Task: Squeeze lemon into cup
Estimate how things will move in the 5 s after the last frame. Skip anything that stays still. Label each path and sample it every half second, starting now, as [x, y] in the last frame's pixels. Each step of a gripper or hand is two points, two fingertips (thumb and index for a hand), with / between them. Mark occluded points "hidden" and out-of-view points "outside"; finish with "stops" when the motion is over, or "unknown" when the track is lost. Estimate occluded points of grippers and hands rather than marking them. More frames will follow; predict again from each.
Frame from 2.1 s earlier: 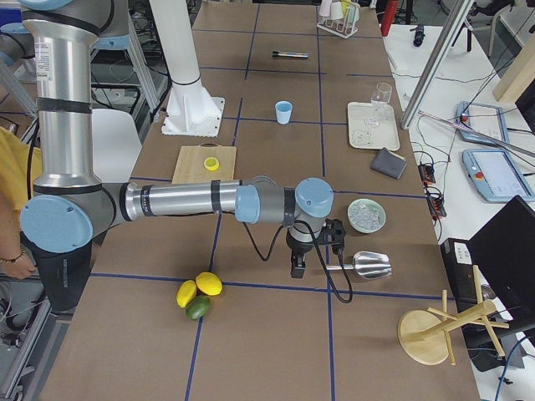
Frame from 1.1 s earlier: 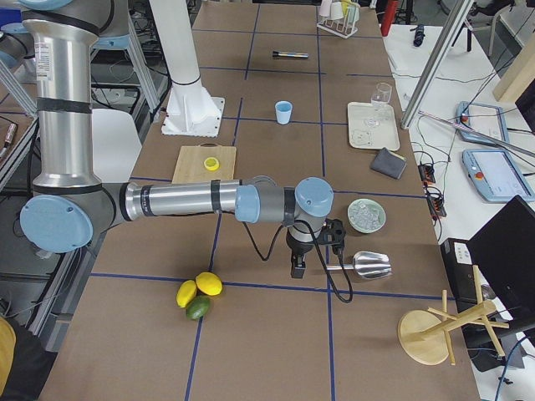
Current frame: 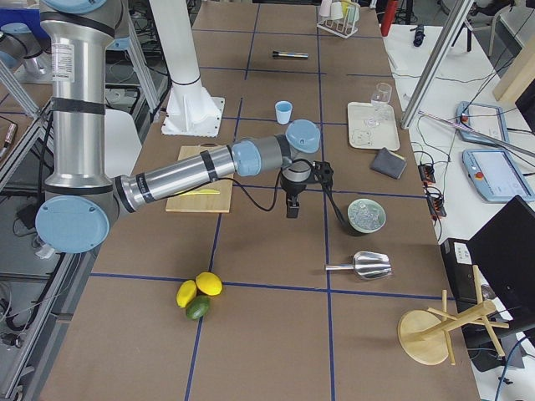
robot's right gripper: [289, 196]/[291, 221] [274, 159]/[275, 179] [253, 143]/[251, 161] [231, 144]/[227, 160] [222, 149]/[219, 164] [217, 154]/[214, 169] [214, 155]/[211, 170] [213, 157]/[210, 171] stops

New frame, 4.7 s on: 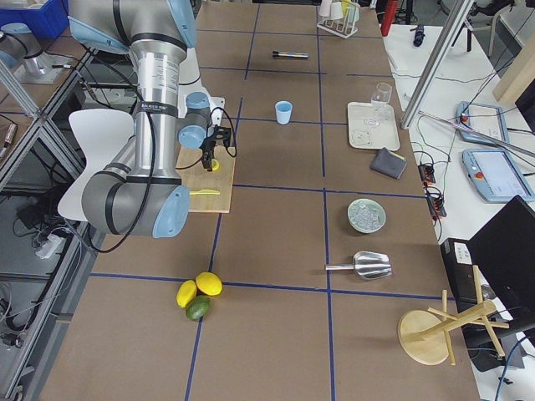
yellow lemon slice: [214, 165] [215, 163] [215, 160] [218, 154] [228, 143] [239, 133] [256, 120] [270, 109] [278, 103] [284, 100] hidden
robot's right gripper: [212, 160]/[210, 171] [213, 158]/[211, 168] [213, 155]/[212, 163] [215, 152]/[213, 161] [223, 145]/[222, 154] [238, 128]/[236, 138] [256, 116]/[253, 126] [270, 104]/[267, 115] [280, 96]/[276, 106] [285, 94]/[281, 104] [286, 95]/[282, 106]

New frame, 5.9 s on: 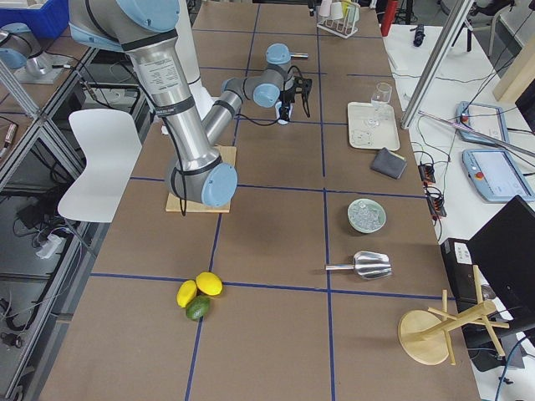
steel muddler with black tip: [290, 55] [290, 55] [290, 55] [290, 55] [290, 55] [290, 54] [292, 54] [294, 52] [297, 50] [298, 59] [298, 71]
robot's left gripper: [314, 7]/[311, 12] [314, 32]/[313, 39] [308, 42]/[307, 49] [301, 48]/[300, 55] [298, 50]/[297, 55] [298, 52]/[297, 55] [300, 50]/[299, 53] [306, 46]/[304, 48] [307, 48]/[304, 49] [310, 50]/[306, 51] [311, 63]/[307, 64]
robot's right gripper: [292, 101]/[287, 118] [300, 135]/[298, 154] [298, 150]/[298, 169] [298, 150]/[297, 169] [298, 150]/[297, 168] [297, 147]/[297, 166] stops

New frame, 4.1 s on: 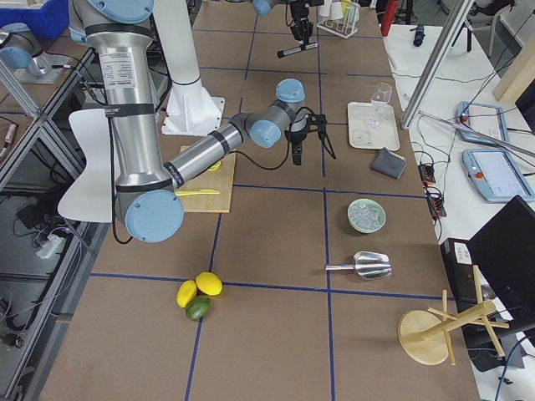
steel muddler with black tip: [298, 50] [298, 62] [298, 73] [298, 82] [296, 85] [293, 91] [292, 94] [292, 95] [294, 90] [299, 75] [304, 60]
robot's left gripper: [308, 47]/[304, 49] [311, 52]/[307, 53] [310, 66]/[306, 68] [306, 76]/[302, 78] [303, 78]/[299, 80] [298, 84]/[295, 86] [299, 88]/[295, 90] [300, 89]/[296, 92] [299, 90]/[295, 92] [299, 76]/[295, 78] [312, 50]/[308, 52]

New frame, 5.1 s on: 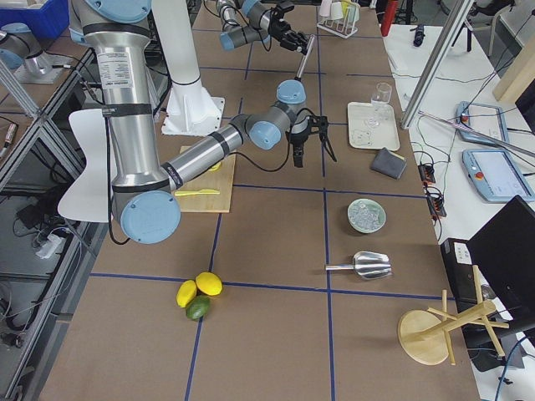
steel muddler with black tip: [305, 58] [311, 52] [311, 49] [301, 49] [292, 49] [289, 52] [287, 56] stops
hand on the left: outside outside outside outside [28, 303]/[33, 307] [39, 287]/[45, 292] [52, 268]/[57, 274] outside outside outside outside
robot's left gripper: [315, 48]/[312, 51] [329, 51]/[326, 55] [317, 41]/[315, 44] [302, 40]/[301, 43] [298, 47]/[298, 51] [295, 53]/[295, 56] [294, 54]/[293, 58] [294, 54]/[293, 58] [296, 49]/[294, 58] [317, 14]/[314, 23] outside
robot's right gripper: [301, 147]/[300, 167] [299, 153]/[298, 173] [299, 160]/[297, 179] [298, 165]/[297, 185] [298, 165]/[296, 185] [298, 165]/[296, 184] [298, 165]/[296, 184] [298, 164]/[296, 183] [298, 163]/[296, 183] [302, 183]/[302, 206] [303, 226]/[307, 252]

